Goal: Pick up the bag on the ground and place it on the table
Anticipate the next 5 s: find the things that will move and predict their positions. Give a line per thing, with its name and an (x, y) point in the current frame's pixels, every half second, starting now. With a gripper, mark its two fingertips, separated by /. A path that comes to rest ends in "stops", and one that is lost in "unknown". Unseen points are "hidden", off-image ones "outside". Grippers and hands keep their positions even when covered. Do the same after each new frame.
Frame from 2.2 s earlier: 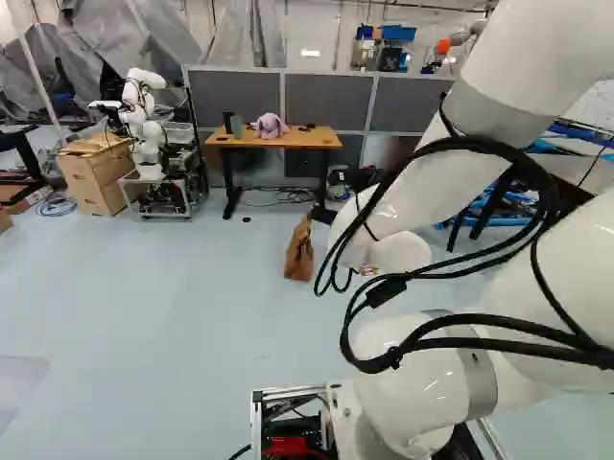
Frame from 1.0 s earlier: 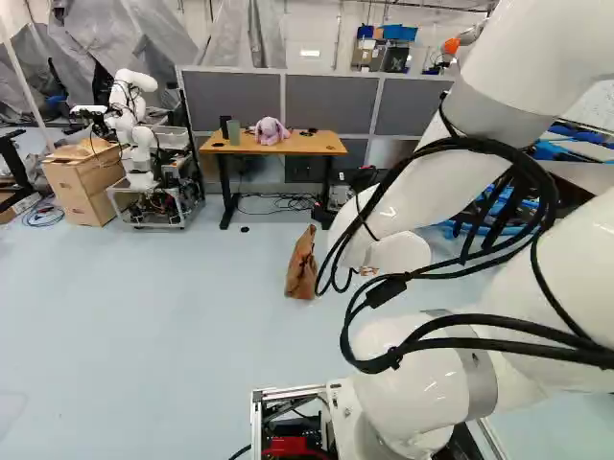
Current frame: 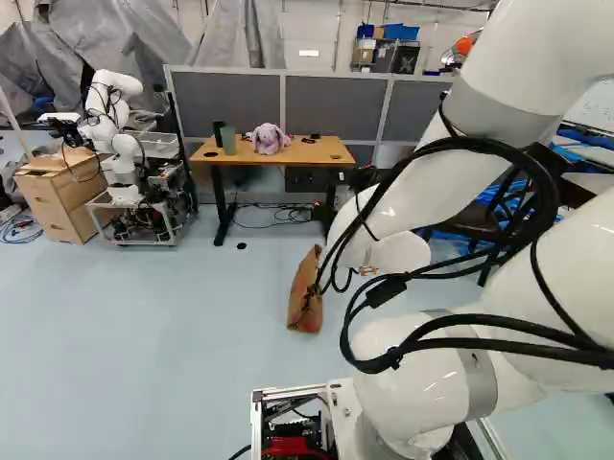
brown paper bag: (306, 294) (308, 310) (309, 317) stops
robot's right gripper: (319, 208)/(360, 207) (319, 208)/(360, 207) (318, 207)/(359, 205) (315, 205)/(355, 204) (311, 210)/(348, 208) (307, 223)/(342, 222) (303, 236)/(337, 236) (302, 249)/(335, 249) (302, 253)/(334, 253) (302, 256)/(334, 257) (302, 263)/(333, 263)

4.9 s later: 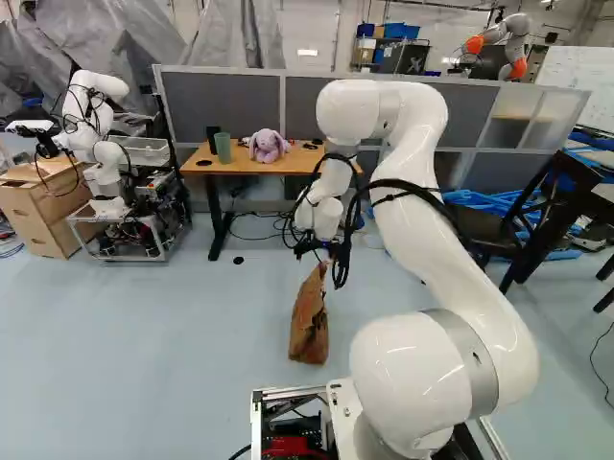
robot's right gripper: (302, 261)/(333, 262) (302, 267)/(332, 268) (302, 271)/(331, 276) (301, 277)/(330, 282) (301, 283)/(330, 288) (301, 288)/(329, 293) (300, 293)/(328, 298) (300, 298)/(327, 303) (300, 303)/(327, 308) (306, 307)/(320, 309) (313, 305)/(314, 305)

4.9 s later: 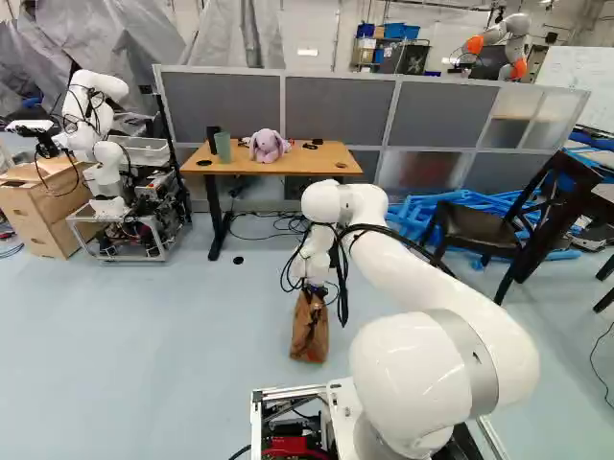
brown paper bag: (310, 322) (312, 318) (312, 314) (313, 309) (313, 305) (313, 299) (314, 294) (314, 287) (314, 280) (314, 272) (313, 264)
robot's right gripper: (313, 306)/(313, 306) (313, 301)/(314, 301) (314, 296)/(314, 296) (314, 291)/(315, 291) (315, 286)/(315, 286) (315, 280)/(316, 280) (316, 275)/(317, 275) (316, 268)/(317, 269) (316, 261)/(317, 262) (317, 253)/(317, 253) (316, 244)/(317, 244)

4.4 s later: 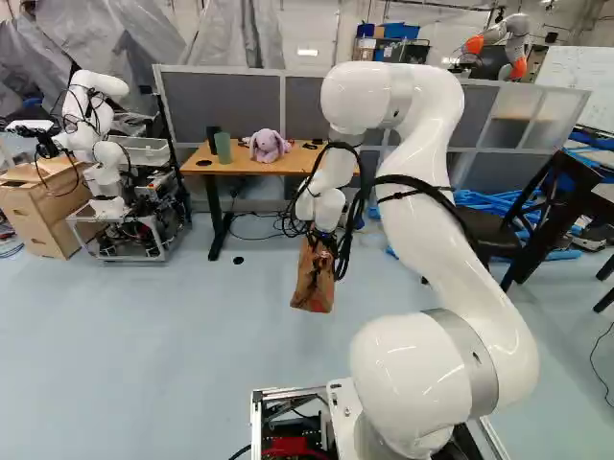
brown paper bag: (314, 273) (313, 265) (313, 257) (313, 250) (312, 244) (312, 238) (311, 233) (311, 226) (310, 217) (310, 207) (310, 199)
robot's right gripper: (317, 255)/(317, 255) (316, 246)/(317, 246) (316, 238)/(317, 238) (316, 232)/(317, 232) (315, 226)/(316, 227) (314, 221)/(315, 221) (314, 215)/(315, 215) (313, 209)/(314, 209) (313, 198)/(314, 198) (312, 188)/(313, 189) (312, 181)/(313, 181)

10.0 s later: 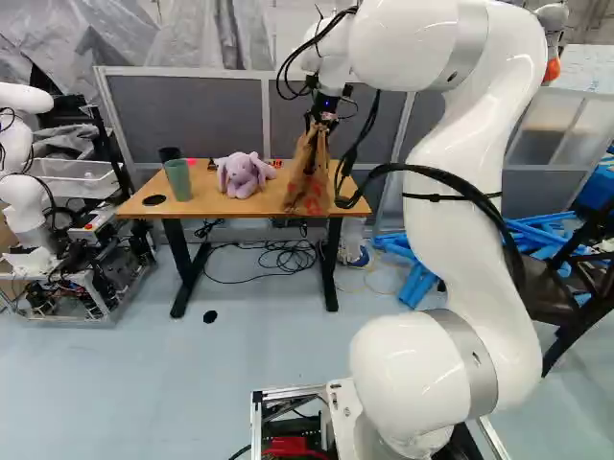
robot's right gripper: (312, 155)/(313, 155) (312, 155)/(313, 155) (312, 155)/(313, 155) (311, 158)/(313, 158) (311, 163)/(312, 163) (311, 163)/(312, 164) (302, 156)/(322, 161) (297, 143)/(329, 151) (298, 133)/(330, 142) (298, 123)/(331, 133) (299, 115)/(332, 125)

